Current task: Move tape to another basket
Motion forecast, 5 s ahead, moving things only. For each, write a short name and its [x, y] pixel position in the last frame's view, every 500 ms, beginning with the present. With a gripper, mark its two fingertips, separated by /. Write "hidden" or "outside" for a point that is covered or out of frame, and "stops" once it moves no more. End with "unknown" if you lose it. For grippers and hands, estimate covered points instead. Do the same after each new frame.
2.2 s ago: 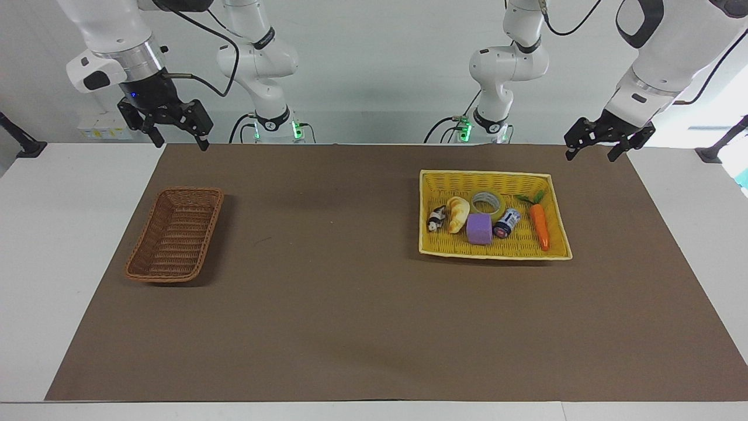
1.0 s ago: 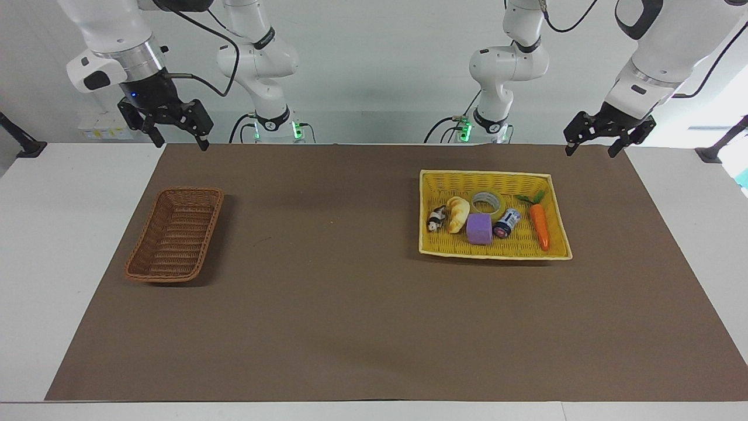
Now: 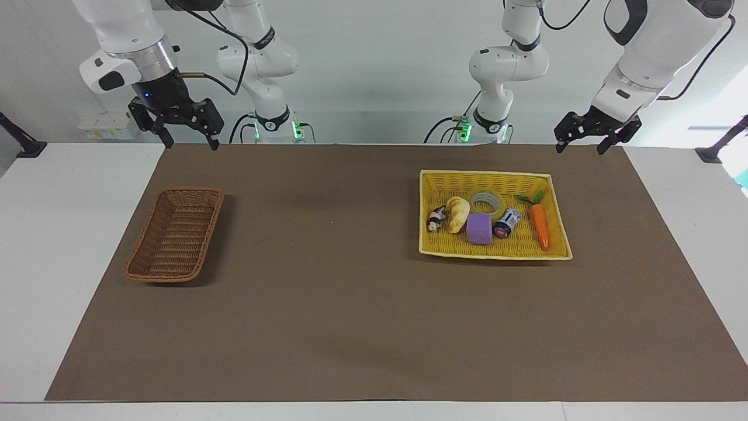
yellow tape roll: [486, 206] [486, 206] [486, 206] [486, 206] [486, 206] [487, 204] [494, 197] [497, 186] [442, 169] [389, 153] [354, 140]
robot's left gripper: [560, 151]/[599, 152] [545, 160]/[581, 162] [522, 183]/[556, 183] [497, 195]/[527, 190] [486, 202]/[509, 195] [491, 205]/[497, 203] [502, 199]/[509, 197] [511, 188]/[518, 188] [453, 182]/[460, 182] [396, 156]/[403, 157] [365, 147]/[372, 149]
robot's right gripper: [172, 145]/[214, 147] [167, 145]/[209, 147] [167, 145]/[209, 147] [167, 145]/[209, 147] [167, 145]/[209, 147] [167, 145]/[209, 147] [167, 145]/[209, 147] [185, 146]/[229, 144] [231, 146]/[272, 134] [293, 151]/[329, 134] [314, 150]/[346, 131]

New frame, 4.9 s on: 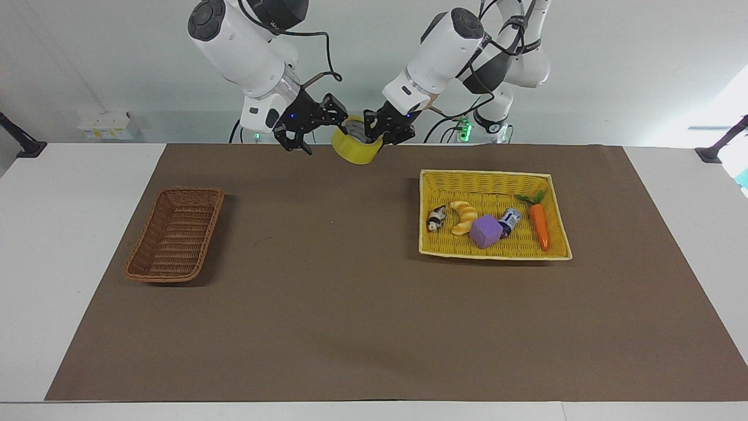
yellow tape roll: [356, 140] [344, 138] [339, 138] [327, 140] [282, 150] [220, 171] [186, 202] [179, 218] [181, 226] [180, 232] [176, 235]
robot's left gripper: [368, 149]/[375, 151] [353, 145]/[361, 148] [347, 140]/[364, 147] [387, 134]/[415, 143] [451, 161]/[480, 162] [515, 169]/[549, 170] [527, 168]/[561, 167] [557, 164]/[593, 163] [577, 148]/[614, 148] stops
robot's right gripper: [312, 151]/[344, 133] [315, 149]/[345, 130] [326, 146]/[339, 138] [326, 146]/[326, 146] [278, 157]/[278, 157] [212, 173]/[212, 173] [178, 210]/[178, 210] [172, 225]/[172, 225] [177, 231]/[177, 231] [164, 235]/[182, 229] [132, 238]/[161, 228]

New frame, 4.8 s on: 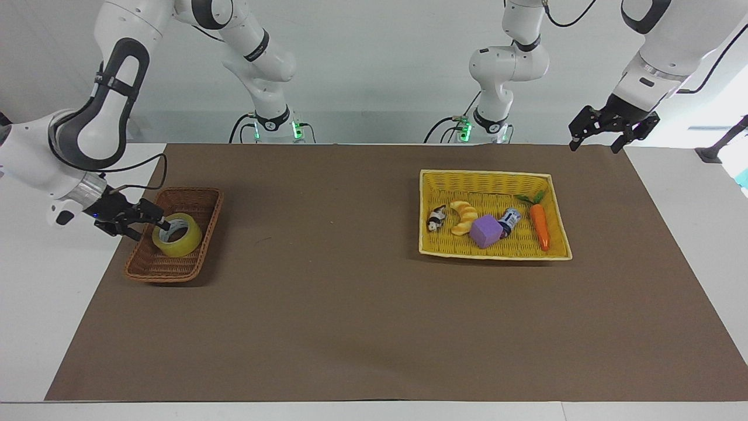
robot's right gripper: [140, 238]/[167, 228] [119, 235]/[156, 222] [137, 220]/[180, 208] [157, 191]/[201, 186] [165, 156]/[206, 157] [166, 151]/[206, 153] [171, 135]/[212, 137] stops

